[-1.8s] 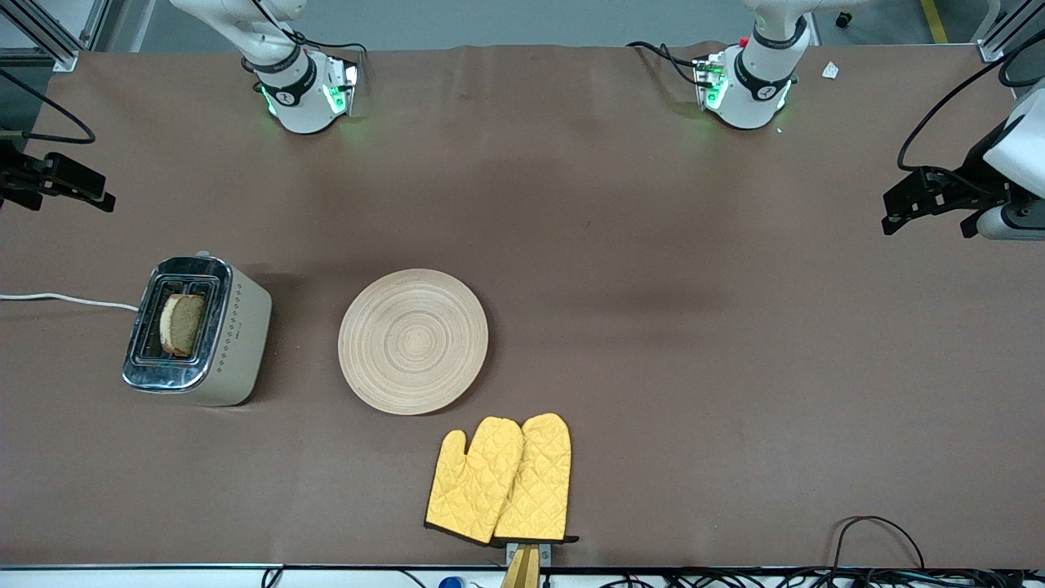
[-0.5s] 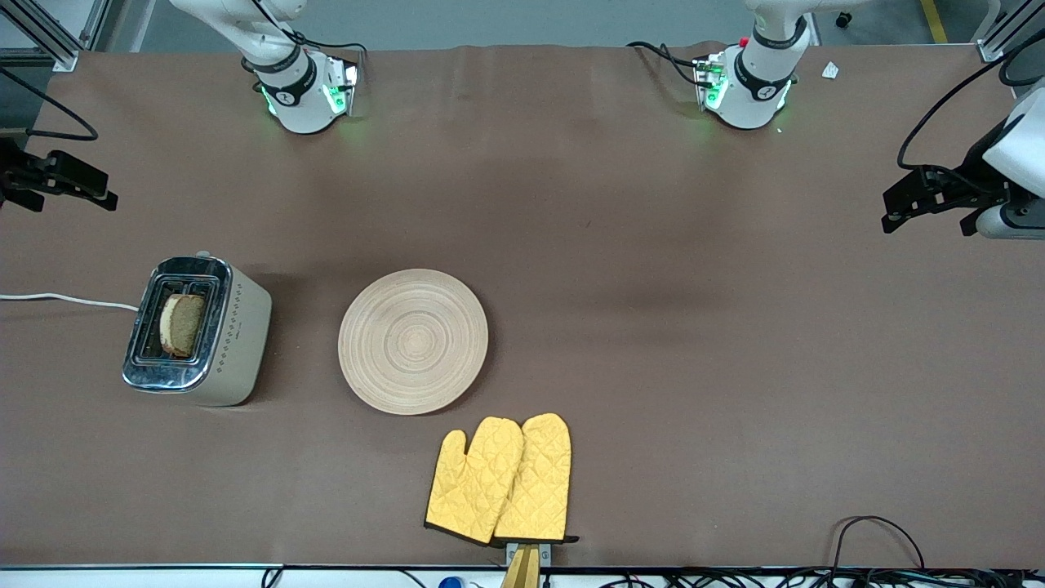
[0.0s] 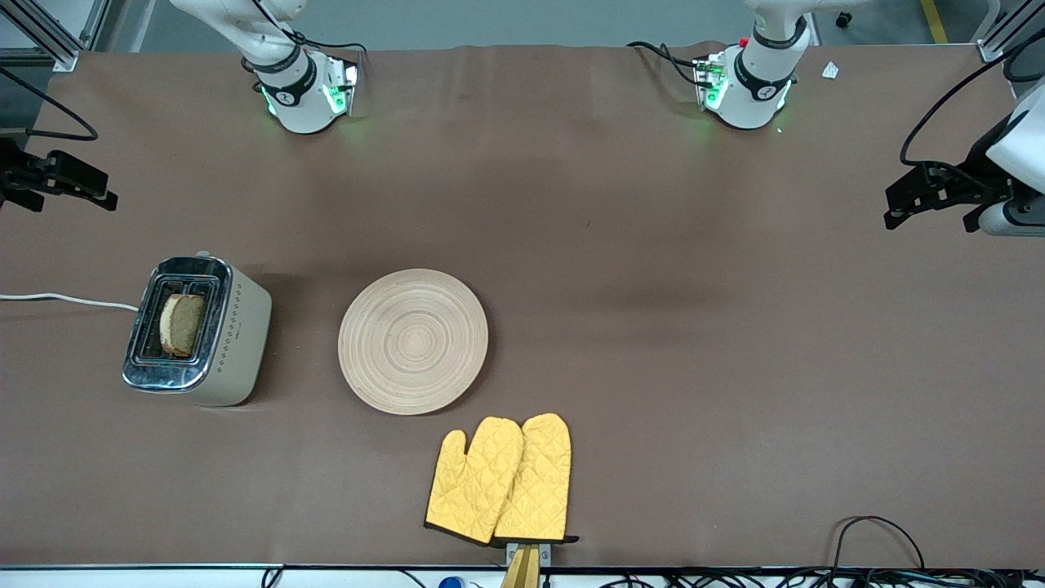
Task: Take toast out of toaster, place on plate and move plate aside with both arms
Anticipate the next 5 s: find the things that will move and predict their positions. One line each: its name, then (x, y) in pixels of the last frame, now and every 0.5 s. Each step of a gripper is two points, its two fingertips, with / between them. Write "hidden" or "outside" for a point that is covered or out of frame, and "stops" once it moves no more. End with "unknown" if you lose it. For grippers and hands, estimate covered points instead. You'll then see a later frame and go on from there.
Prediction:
slice of toast: (181, 325) (181, 325) (181, 325) (181, 325) (181, 325) (202, 320) (235, 311) (268, 302) (332, 308) (398, 321) (411, 325)
robot's right gripper: (44, 205)/(112, 204) (65, 228)/(130, 227) (112, 272)/(168, 272) (144, 300)/(194, 301) (154, 310)/(192, 311) (166, 312)/(172, 312) (118, 283)/(125, 282) (207, 272)/(214, 272) (332, 290)/(338, 291) (389, 306)/(394, 306) (395, 311)/(400, 312)

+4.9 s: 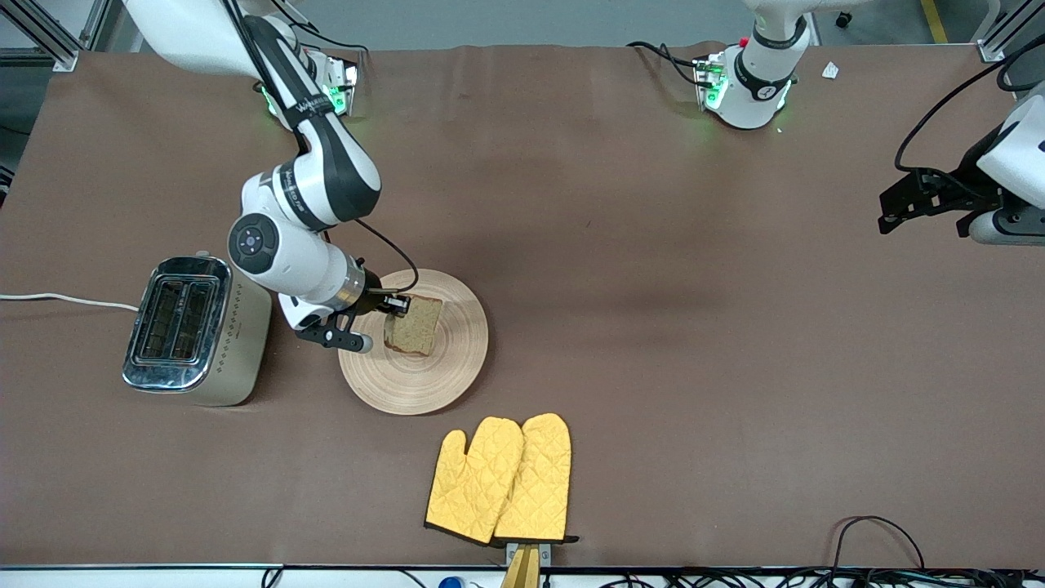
slice of toast: (413, 325) (397, 327) (381, 328) (375, 330) (379, 332) (379, 332) (379, 332) (379, 332) (379, 332) (380, 333) (389, 341)
robot's left gripper: (884, 228)/(956, 231) (884, 228)/(956, 231) (847, 235)/(912, 241) (760, 283)/(805, 288) (673, 318)/(709, 316) (660, 326)/(694, 322) (561, 341)/(592, 335) (480, 343)/(513, 340) (457, 333)/(490, 332) (466, 334)/(474, 335) (476, 350)/(481, 350)
robot's right gripper: (397, 311)/(402, 311) (370, 317)/(374, 318) (348, 317)/(351, 318) (336, 312)/(358, 317) (327, 307)/(364, 316) (229, 278)/(269, 287) (136, 211)/(188, 216) (78, 186)/(141, 188) (72, 184)/(137, 184) stops

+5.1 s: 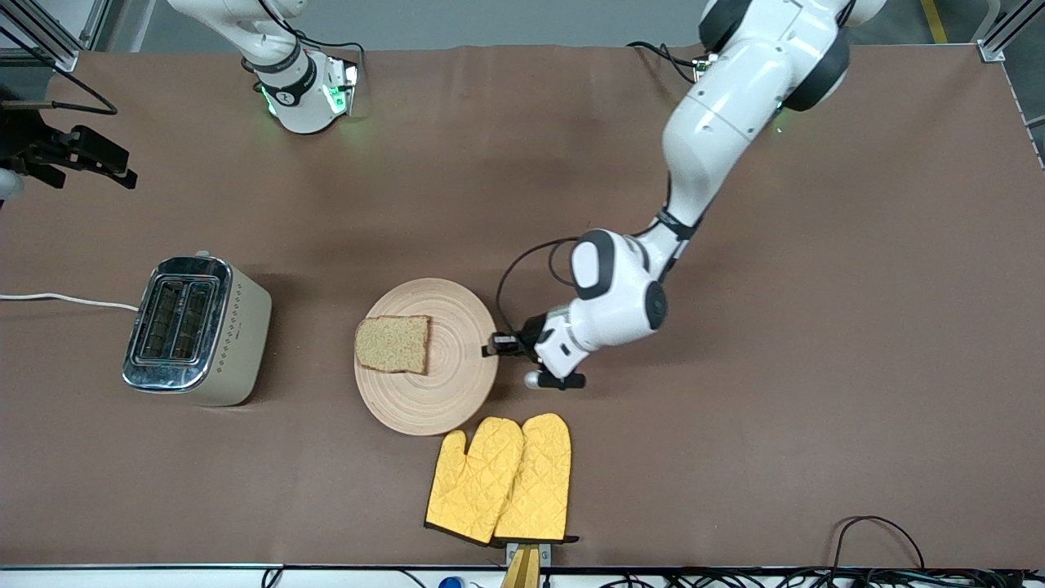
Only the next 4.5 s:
slice of toast: (394, 345) (509, 335) (616, 329) (700, 323) stops
round wooden plate: (426, 356) (548, 351) (655, 344) (738, 338) stops
robot's left gripper: (483, 354)/(487, 354) (609, 360)/(612, 361) (751, 362)/(753, 363) (799, 345)/(800, 347) (813, 343)/(818, 352) (885, 333)/(911, 353) (854, 262)/(916, 284) (880, 238)/(950, 255) (879, 227)/(955, 243) (891, 215)/(968, 226)
robot's right gripper: (65, 182)/(132, 182) (67, 181)/(133, 181) (67, 181)/(134, 181) (73, 180)/(139, 179) (50, 178)/(121, 179) (15, 189)/(89, 193) stops

